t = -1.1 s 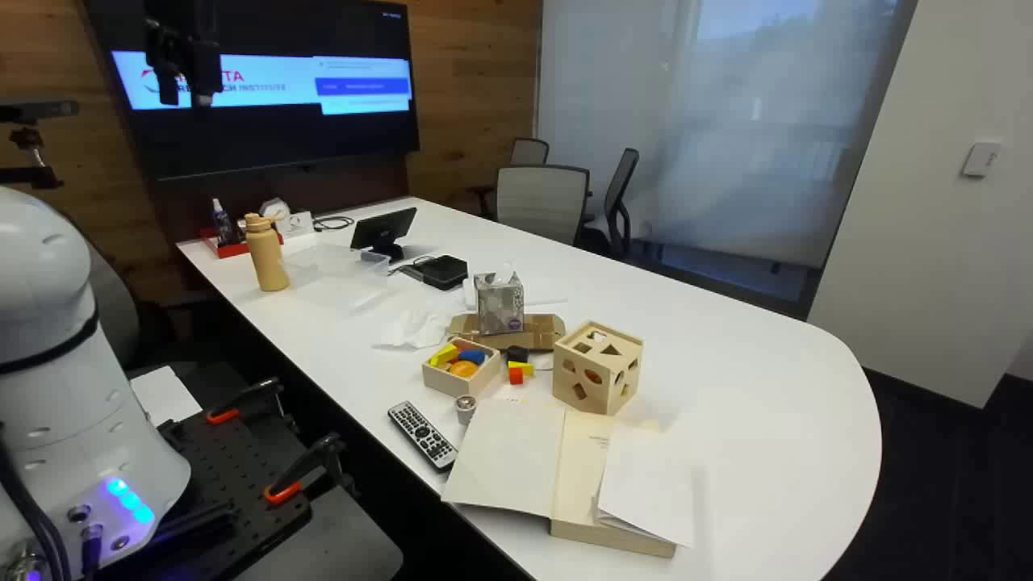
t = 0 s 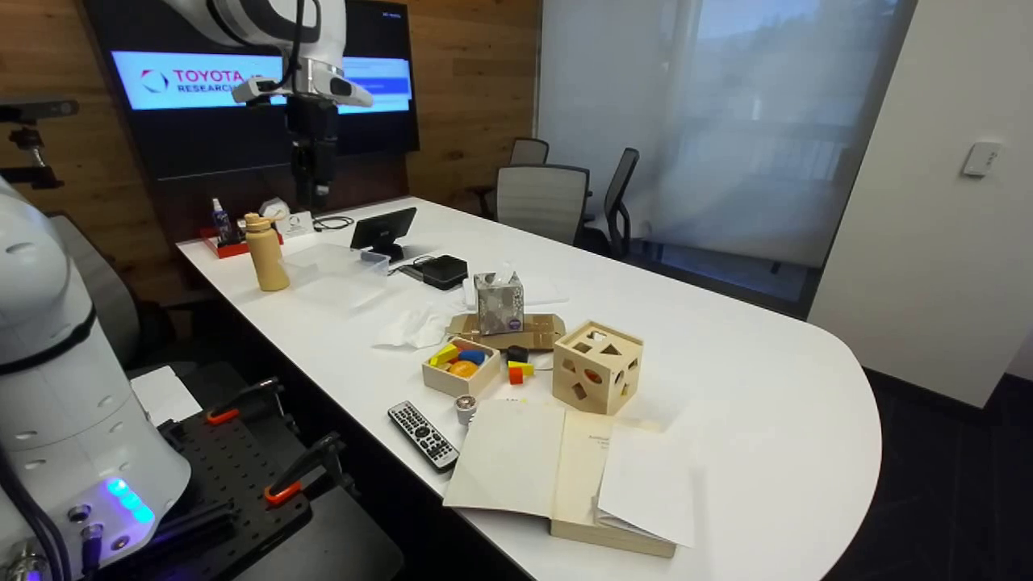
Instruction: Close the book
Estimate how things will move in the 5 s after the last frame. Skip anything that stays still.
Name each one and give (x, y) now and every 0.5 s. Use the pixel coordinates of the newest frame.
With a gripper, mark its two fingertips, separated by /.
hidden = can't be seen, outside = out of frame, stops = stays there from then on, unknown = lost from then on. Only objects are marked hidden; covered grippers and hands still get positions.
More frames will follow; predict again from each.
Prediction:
gripper: (322, 210)/(304, 206) (317, 273)/(314, 273) (344, 325)/(338, 324) (393, 369)/(370, 367) (428, 388)/(394, 384) (428, 388)/(395, 383) (433, 403)/(405, 398) (436, 420)/(418, 416) (440, 425)/(428, 425) (449, 436)/(437, 439) (454, 442)/(441, 445)

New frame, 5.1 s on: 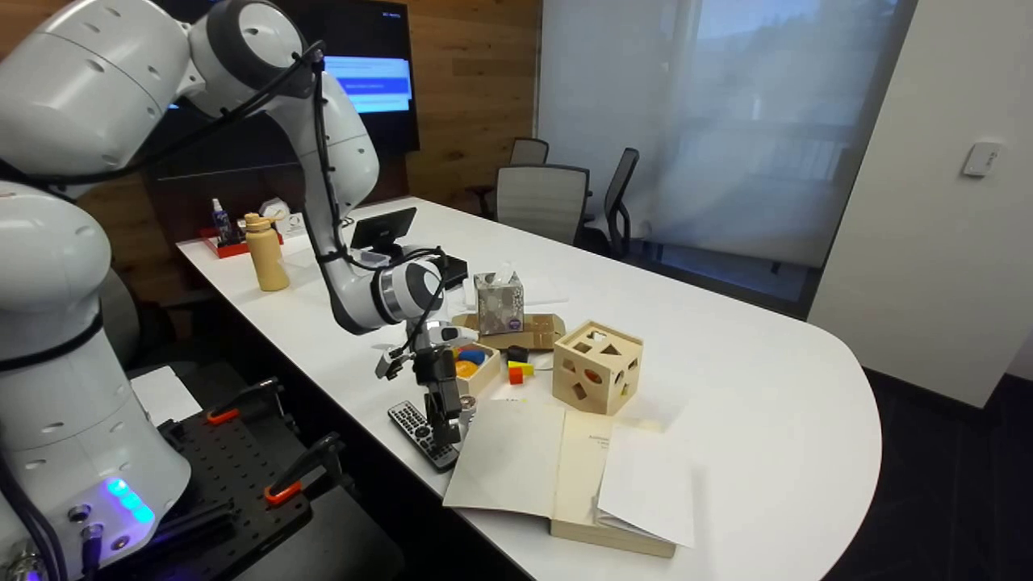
thick book with blue cover: (563, 473) (564, 472) (564, 472) (565, 471) (571, 468) (576, 465) (588, 462) (605, 465) (612, 475) stops
gripper: (456, 442)/(443, 445) (471, 441)/(458, 444) (480, 447)/(467, 449) (483, 442)/(470, 446) (493, 435)/(482, 441) (506, 423)/(495, 431) (527, 417)/(520, 426) (567, 439)/(558, 441) (598, 476)/(587, 467) (603, 502)/(593, 487) (602, 478)/(589, 465)

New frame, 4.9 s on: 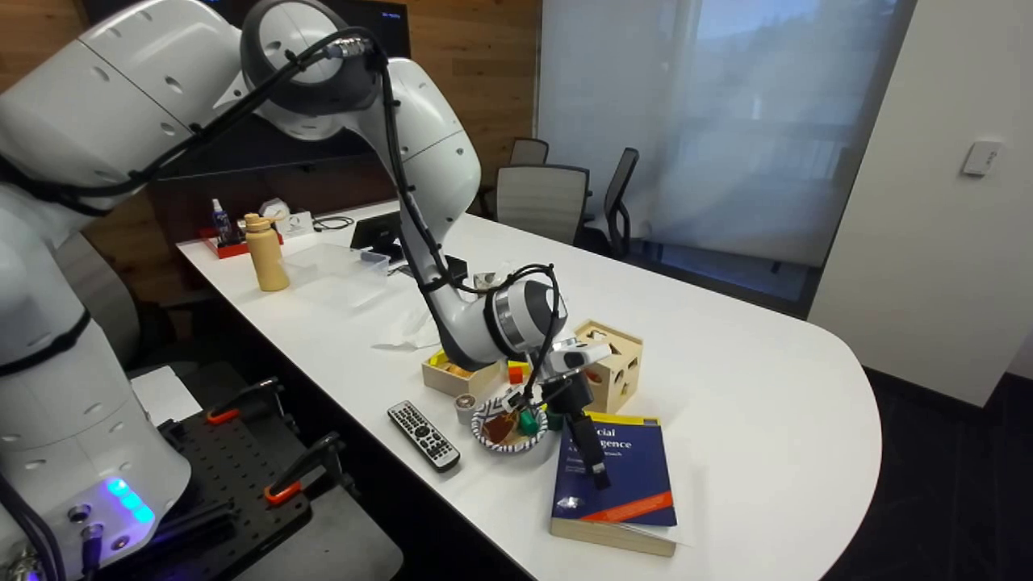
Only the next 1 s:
gripper: (606, 486)/(594, 472) (576, 449)/(559, 438) (523, 402)/(506, 395)

